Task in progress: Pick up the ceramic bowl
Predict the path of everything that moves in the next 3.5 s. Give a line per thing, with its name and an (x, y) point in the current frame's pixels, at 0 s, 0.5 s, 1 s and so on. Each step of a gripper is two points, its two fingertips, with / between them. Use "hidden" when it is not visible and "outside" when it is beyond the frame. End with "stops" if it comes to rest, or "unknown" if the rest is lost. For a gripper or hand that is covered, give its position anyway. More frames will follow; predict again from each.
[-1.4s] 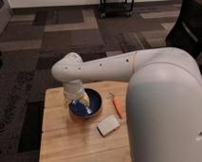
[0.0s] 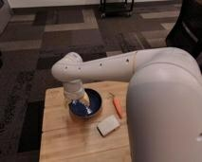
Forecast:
dark blue ceramic bowl: (85, 104) (85, 104) (85, 104) (85, 104) (85, 104) (84, 104) (84, 100) (88, 91)
robot's right gripper: (68, 107)/(88, 104) (68, 107)/(88, 104) (63, 103)/(81, 98) (60, 103)/(78, 98) (60, 107)/(77, 101) (64, 108)/(74, 104) (69, 103)/(71, 103) (74, 93)/(75, 92)

